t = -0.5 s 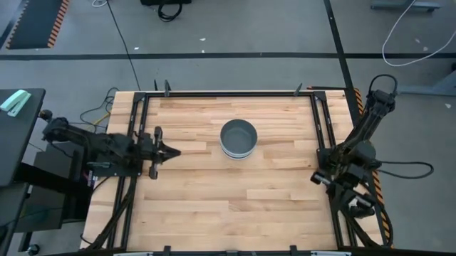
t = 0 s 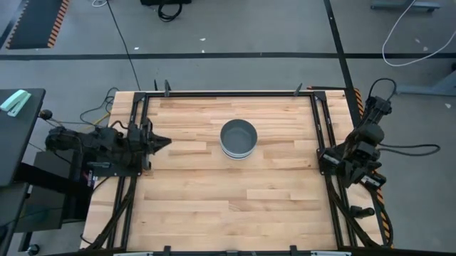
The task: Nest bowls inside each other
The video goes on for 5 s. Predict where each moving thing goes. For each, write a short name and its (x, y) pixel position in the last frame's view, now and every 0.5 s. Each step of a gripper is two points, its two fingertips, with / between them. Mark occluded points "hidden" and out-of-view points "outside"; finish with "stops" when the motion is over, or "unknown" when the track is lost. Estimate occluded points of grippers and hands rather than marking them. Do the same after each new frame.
robot's left gripper: (172, 140)/(172, 141) (164, 134)/(164, 135) (160, 132)/(160, 132) (161, 133)/(161, 134) (162, 137)/(162, 138) (170, 143)/(170, 144) (171, 143)/(171, 144) (173, 145)/(173, 146) (175, 147)/(175, 149) stops
robot's right gripper: (346, 189)/(346, 189) (354, 177)/(353, 177) (360, 169)/(359, 169) (360, 167)/(360, 167) (356, 171)/(355, 171) (344, 175)/(344, 175) (340, 178)/(340, 178) (338, 180)/(337, 180) (327, 182)/(327, 181) (307, 182)/(307, 182) (296, 179)/(296, 179)

